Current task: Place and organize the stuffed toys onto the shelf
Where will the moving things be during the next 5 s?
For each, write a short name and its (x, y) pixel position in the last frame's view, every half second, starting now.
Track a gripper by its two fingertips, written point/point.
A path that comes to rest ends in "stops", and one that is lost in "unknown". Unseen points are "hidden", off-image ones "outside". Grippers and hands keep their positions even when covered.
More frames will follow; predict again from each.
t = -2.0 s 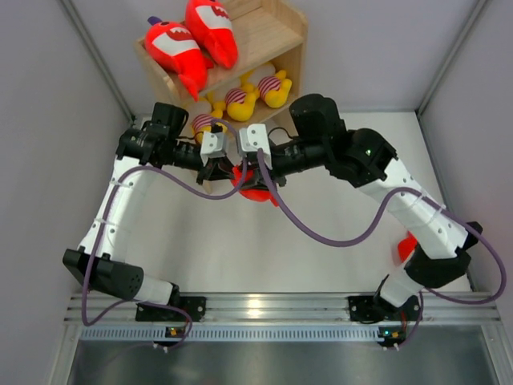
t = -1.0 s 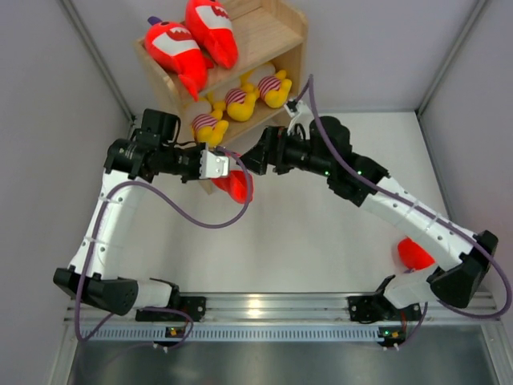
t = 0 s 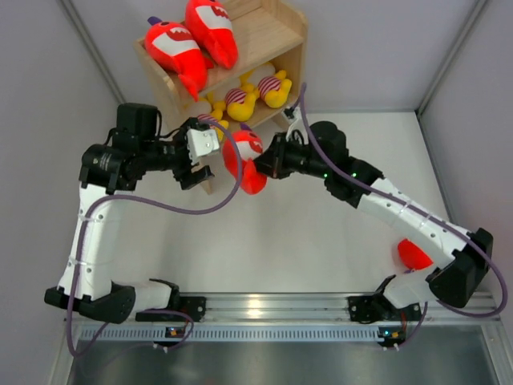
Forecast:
red shark plush: (244, 159) (258, 53) (260, 29) (256, 29) (263, 27) (263, 26) (256, 26) stops
robot's left gripper: (207, 147)/(214, 176) (186, 144)/(202, 172) (190, 149)/(204, 174) (193, 149)/(207, 173) (195, 152)/(208, 176) (195, 152)/(208, 176) (193, 153)/(206, 176) (192, 153)/(206, 177) (192, 155)/(205, 179) (178, 183)/(194, 203) (171, 191)/(189, 209)
robot's right gripper: (250, 164)/(251, 163) (274, 50)/(274, 49) (263, 41)/(263, 41) (261, 40)/(266, 38) (269, 30)/(285, 28) (273, 22)/(292, 22) (267, 22)/(270, 22) (263, 21)/(275, 22) (270, 15)/(287, 12) (274, 72)/(304, 58) (242, 68)/(274, 52)

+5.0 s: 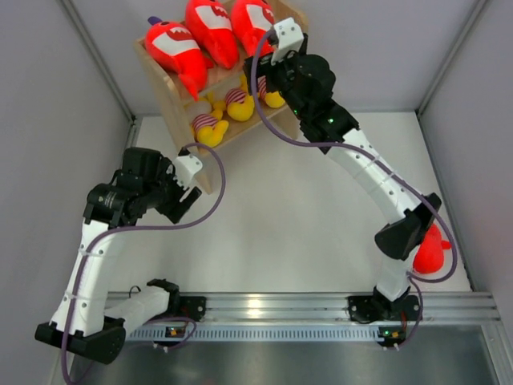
red shark plush: (252, 27) (253, 27) (256, 23) (255, 17) (247, 20) (248, 21) stops
robot's left gripper: (170, 191)/(188, 209) (173, 190)/(191, 208) (174, 186)/(192, 205) (172, 185)/(190, 203) (170, 184)/(189, 202) (170, 184)/(189, 202) (170, 184)/(189, 202) (170, 184)/(189, 202) (168, 184)/(188, 203) (172, 192)/(190, 210) (183, 194)/(200, 214)
robot's right gripper: (244, 66)/(278, 50) (250, 53)/(281, 41) (254, 49)/(270, 43) (252, 37)/(264, 35) (228, 46)/(255, 40) (233, 42)/(263, 34) (235, 42)/(266, 34) (236, 46)/(267, 36) (239, 45)/(271, 32) (318, 59)/(358, 52) (393, 179)/(418, 200)

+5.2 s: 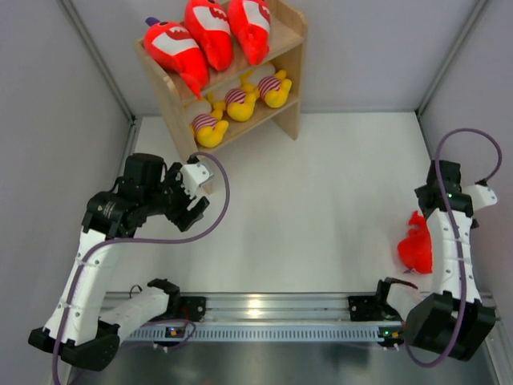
red shark plush: (422, 247) (417, 246) (400, 211) (303, 179) (245, 191) (233, 200) (235, 187) (232, 137) (223, 97) (222, 81) (227, 37)
robot's left gripper: (187, 195)/(202, 216) (187, 194)/(203, 215) (193, 194)/(207, 215) (198, 184)/(213, 206) (209, 164)/(226, 190) (224, 171)/(238, 193) (234, 180)/(234, 180) (222, 124)/(222, 124) (213, 90)/(213, 90) (212, 82)/(212, 82) (187, 52)/(220, 78)
robot's right gripper: (429, 201)/(443, 230) (416, 236)/(423, 253) (408, 219)/(408, 219) (318, 177)/(319, 177) (252, 178)/(252, 177) (243, 188)/(243, 187) (245, 200)/(244, 165) (270, 169)/(289, 133) (236, 140)/(245, 118) (224, 120)/(231, 108) (242, 71)/(242, 71)

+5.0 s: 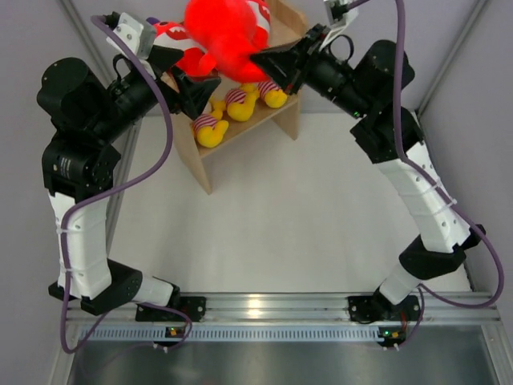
red shark plush: (227, 34) (290, 13) (286, 14) stops
robot's left gripper: (183, 52)/(217, 76) (162, 50)/(202, 69) (176, 56)/(212, 76) (175, 57)/(211, 76) (175, 59)/(210, 79) (178, 63)/(212, 84) (128, 73)/(166, 86) (74, 95)/(112, 94) (71, 114)/(109, 111) stops
robot's right gripper: (253, 54)/(253, 53) (287, 30)/(288, 30) (298, 26)/(298, 25) (286, 30)/(287, 29) (279, 40)/(295, 20) (281, 31)/(309, 3) (324, 45)/(353, 30) (223, 125)/(243, 105) (179, 141)/(197, 121) (178, 134)/(186, 126) (180, 132)/(184, 128)

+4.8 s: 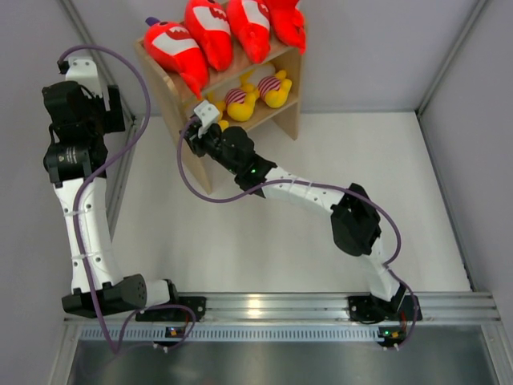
red shark plush: (248, 24) (248, 25) (239, 33) (232, 41) stops
red shark plush: (285, 14) (285, 14) (276, 19) (269, 24) stops
red shark plush: (209, 30) (209, 31) (199, 41) (191, 49) stops
red shark plush: (178, 54) (178, 55) (168, 66) (160, 76) stops
wooden shelf: (224, 82) (224, 83) (215, 93) (208, 102) stops
robot's left gripper: (72, 115)/(111, 112) (73, 116)/(111, 113) (74, 115)/(113, 113) (74, 115)/(112, 113) (74, 115)/(112, 113) (76, 115)/(114, 113) (79, 116)/(117, 115) (83, 116)/(121, 116) (86, 118)/(123, 118) (87, 119)/(124, 119) (97, 142)/(131, 142)
robot's right gripper: (180, 132)/(184, 128) (179, 133)/(184, 129) (173, 143)/(177, 140) (159, 162)/(171, 148) (162, 163)/(179, 129) (251, 21)/outside outside (258, 1)/outside outside outside (375, 56)/(410, 62)

